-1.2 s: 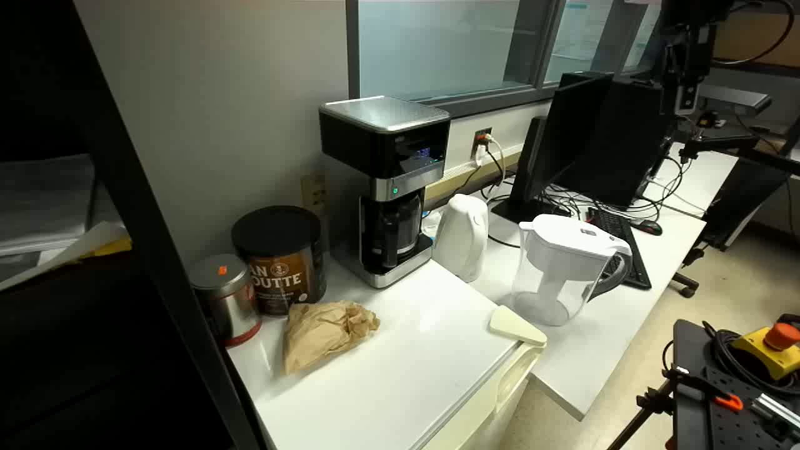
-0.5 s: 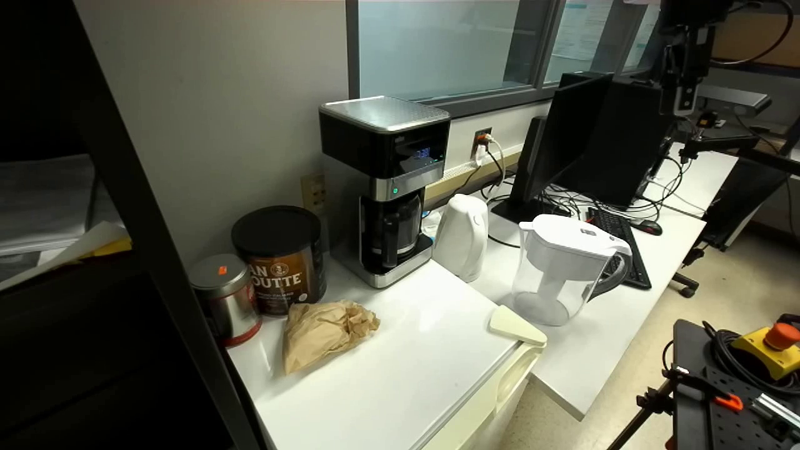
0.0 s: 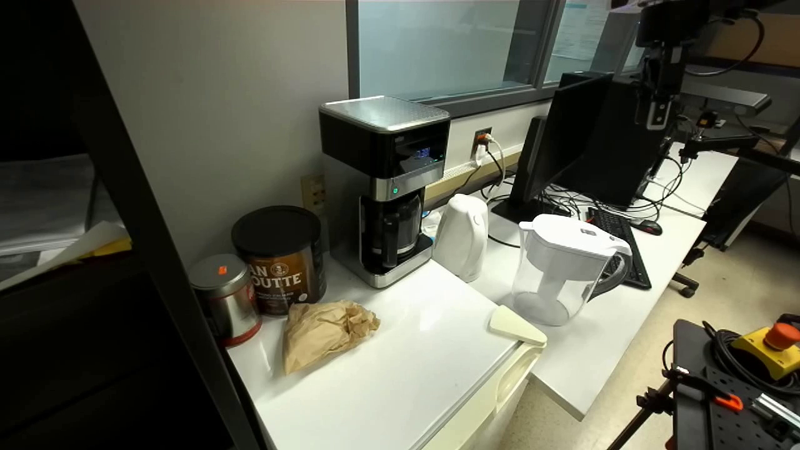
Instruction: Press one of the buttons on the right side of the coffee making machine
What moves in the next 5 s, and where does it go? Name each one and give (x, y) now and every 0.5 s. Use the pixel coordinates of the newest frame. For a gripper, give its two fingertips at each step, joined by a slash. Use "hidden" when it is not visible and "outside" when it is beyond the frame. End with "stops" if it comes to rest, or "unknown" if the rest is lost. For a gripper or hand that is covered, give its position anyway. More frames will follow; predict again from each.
robot gripper: (641, 125)/(655, 129) (617, 154)/(623, 158) (582, 166)/(587, 169) (541, 171)/(546, 174) (505, 169)/(509, 172) (480, 167)/(484, 170) (460, 167)/(464, 170) (450, 164)/(454, 167) (440, 162)/(444, 164) (442, 163)/(446, 165) (459, 169)/(462, 172)

